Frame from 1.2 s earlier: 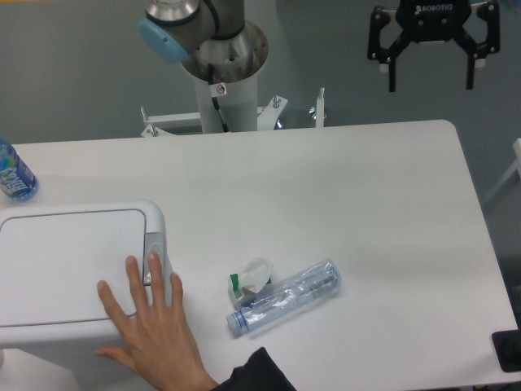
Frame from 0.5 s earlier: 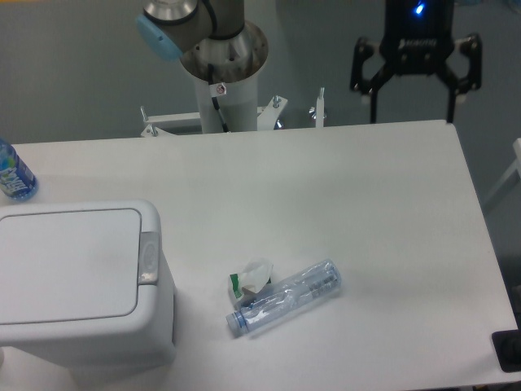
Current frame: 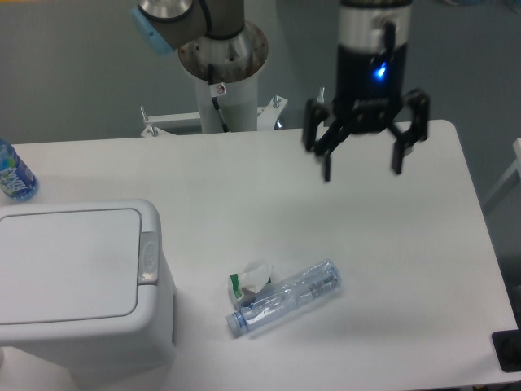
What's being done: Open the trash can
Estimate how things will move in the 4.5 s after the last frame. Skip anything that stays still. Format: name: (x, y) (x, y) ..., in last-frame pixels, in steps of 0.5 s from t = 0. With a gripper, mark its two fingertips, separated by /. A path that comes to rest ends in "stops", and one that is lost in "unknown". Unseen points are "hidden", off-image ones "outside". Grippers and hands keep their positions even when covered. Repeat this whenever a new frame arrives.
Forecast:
white trash can lid: (67, 266) (67, 266) (67, 266) (67, 266) (67, 266) (67, 266) (67, 266) (39, 249) (3, 228) (1, 240)
gripper: (383, 172)/(318, 177) (310, 246)/(248, 255) (249, 258)/(188, 266) (215, 259)/(155, 264) (215, 258)/(156, 263) (208, 258)/(149, 262) (208, 259)/(150, 264) (208, 259)/(149, 264) (208, 261)/(150, 266) (241, 256)/(177, 260)

